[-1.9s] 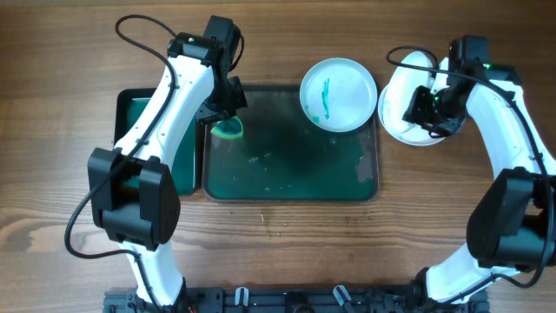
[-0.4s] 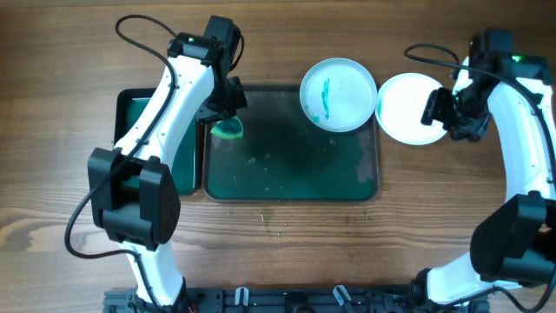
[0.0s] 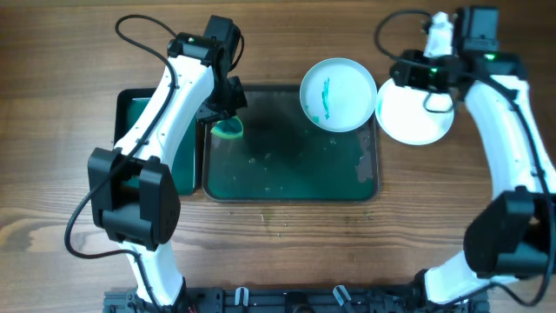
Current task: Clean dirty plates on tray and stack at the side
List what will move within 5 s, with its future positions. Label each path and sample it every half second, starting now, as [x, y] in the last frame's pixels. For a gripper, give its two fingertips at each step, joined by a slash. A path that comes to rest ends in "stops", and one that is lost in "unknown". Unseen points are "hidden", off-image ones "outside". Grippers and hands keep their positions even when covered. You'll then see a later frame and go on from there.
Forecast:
white plate with green smear: [338, 95] [341, 92] [341, 91] [340, 92] [339, 92] [332, 99] [317, 115] [302, 131] [295, 137] stops
green sponge: [228, 125] [228, 125] [228, 125] [228, 125] [228, 125] [229, 125] [232, 126] [234, 127] [240, 125] [263, 134] [278, 148]
robot's left gripper: [227, 117]/[227, 117] [227, 117]/[227, 117] [227, 117]/[227, 117] [227, 117]/[227, 117] [227, 117]/[227, 117] [227, 117]/[227, 117] [227, 117]/[227, 117] [234, 118]/[235, 118] [240, 116]/[240, 116] [262, 127]/[262, 127] [280, 144]/[280, 144]
robot's right gripper: [391, 71]/[410, 75] [362, 88]/[373, 89] [361, 88]/[375, 88] [373, 75]/[388, 74] [372, 84]/[381, 84] [369, 92]/[370, 92] [344, 126]/[344, 126] [330, 140]/[343, 143] [328, 141]/[331, 142] [327, 143]/[327, 143] [327, 143]/[327, 143]

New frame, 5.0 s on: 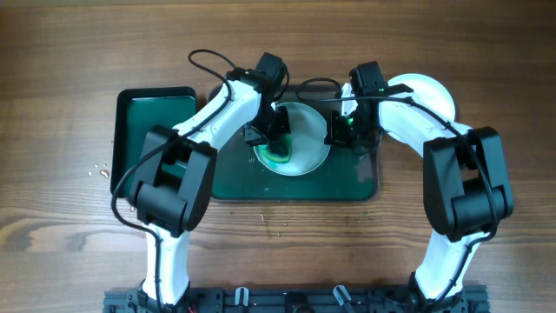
white plate with green smear: [292, 139] [290, 135] [289, 139] [288, 142] [287, 143] [287, 145] [286, 144] [286, 144] [302, 132] [334, 112] [350, 102]
green sponge: [278, 148] [290, 143] [288, 147] [294, 142] [281, 139] [281, 148] [277, 140] [253, 137] [234, 133] [240, 130] [244, 131]
robot's left gripper: [280, 144]/[280, 144] [298, 143]/[298, 143] [267, 137]/[267, 137] [297, 145]/[297, 145] [270, 135]/[270, 135] [277, 149]/[277, 149] [302, 138]/[302, 138] [251, 137]/[251, 137] [232, 124]/[232, 124] [241, 124]/[241, 124] [245, 125]/[245, 125]
robot's right gripper: [327, 143]/[327, 143] [326, 143]/[326, 143] [323, 143]/[324, 143] [323, 147]/[324, 147] [322, 148]/[322, 148] [322, 149]/[323, 149] [322, 149]/[322, 149] [322, 149]/[322, 149] [335, 140]/[335, 140] [394, 114]/[394, 114] [394, 104]/[395, 104]

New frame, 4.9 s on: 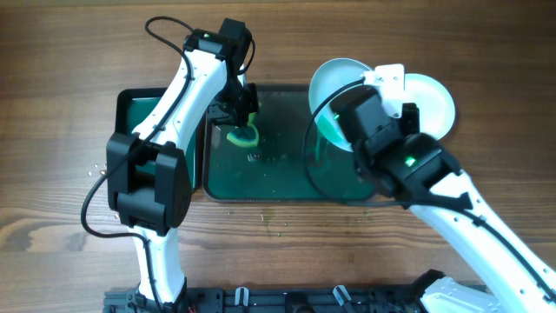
white plate with green smear: [347, 105] [366, 87] [367, 80] [424, 86] [432, 95] [412, 103] stops
green sponge: [244, 131] [244, 131] [245, 130] [246, 128] [243, 126] [232, 126] [190, 128] [166, 140] [166, 153] stops
robot's left gripper: [245, 125]/[245, 125] [245, 125]/[245, 125] [245, 123]/[245, 123] [246, 121]/[246, 121] [246, 120]/[247, 120] [234, 112]/[234, 112] [185, 117]/[186, 116] [161, 147]/[169, 145] [139, 136]/[182, 125] [143, 121]/[186, 109] [143, 121]/[186, 109]
robot's right gripper: [392, 106]/[393, 106] [406, 97]/[407, 97] [409, 94]/[410, 94] [483, 102]/[483, 102] [453, 122]/[454, 122] [419, 123]/[438, 137] [427, 103]/[452, 118] [402, 108]/[430, 118] [402, 110]/[444, 121] [429, 146]/[483, 150] [435, 137]/[493, 136]

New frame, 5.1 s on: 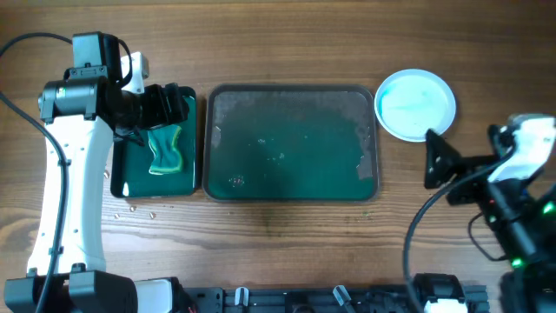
robot's left gripper: [143, 121]/[186, 109] [144, 121]/[187, 109] [144, 121]/[187, 109] [144, 121]/[187, 109] [139, 102]/[190, 99] [148, 145]/[196, 148] [142, 161]/[188, 161] [136, 163]/[181, 159] [142, 169]/[186, 165] stops
robot's right gripper: [428, 132]/[487, 126] [382, 167]/[429, 154] [377, 171]/[421, 157] stops

